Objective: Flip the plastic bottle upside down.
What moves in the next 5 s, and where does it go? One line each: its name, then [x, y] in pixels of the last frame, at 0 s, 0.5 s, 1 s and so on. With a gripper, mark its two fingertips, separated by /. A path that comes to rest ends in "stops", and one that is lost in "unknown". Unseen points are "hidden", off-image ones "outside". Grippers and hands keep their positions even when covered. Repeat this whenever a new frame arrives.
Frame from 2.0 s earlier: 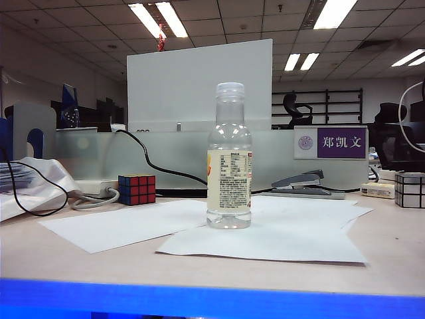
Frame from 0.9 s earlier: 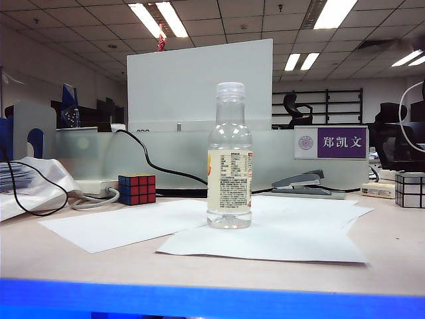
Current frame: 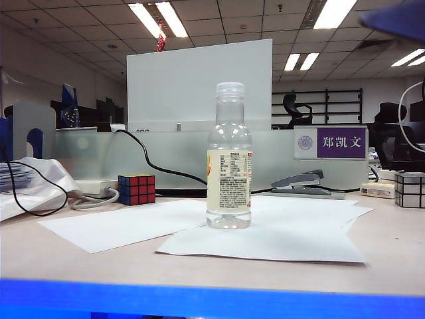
clear plastic bottle: [229, 161] [229, 161] [229, 161] [229, 161] [222, 161] [190, 70] hidden hidden hidden hidden hidden
robot's right gripper: outside/[371, 12] [224, 88]/[265, 98] [219, 110]/[260, 117] [210, 109]/[250, 118] [212, 112]/[227, 116] [222, 28]/[230, 47] outside outside stops

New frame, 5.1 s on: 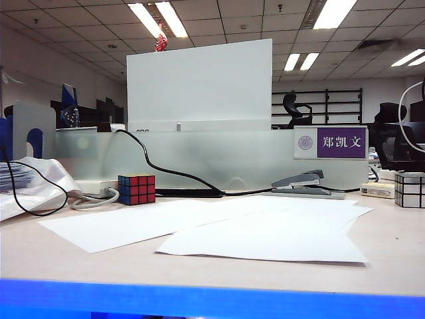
robot's left gripper: outside outside outside outside outside outside outside outside [190, 91]/[197, 87] [192, 121]/[200, 120] [193, 112]/[202, 112]

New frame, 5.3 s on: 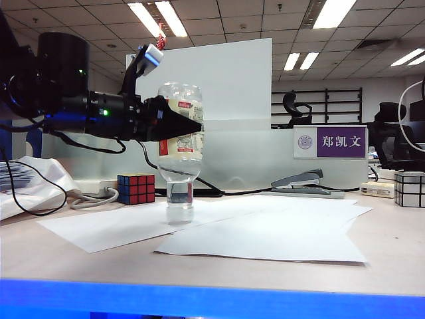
clear plastic bottle: [181, 148] [182, 149] [184, 142] [185, 142] [188, 149] stops
robot's left gripper: [194, 126]/[202, 125] [195, 129]/[204, 129] [197, 121]/[205, 123] [198, 117]/[206, 120] [201, 129]/[208, 133] [199, 128]/[211, 133] [197, 118]/[213, 118] [191, 84]/[209, 77] outside outside outside

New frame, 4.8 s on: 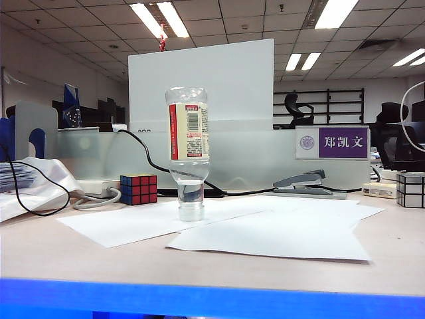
robot's right gripper: outside outside outside outside [263, 33]/[263, 33] outside outside outside [420, 67]/[420, 67] [423, 105]/[423, 105] [423, 108]/[423, 108]

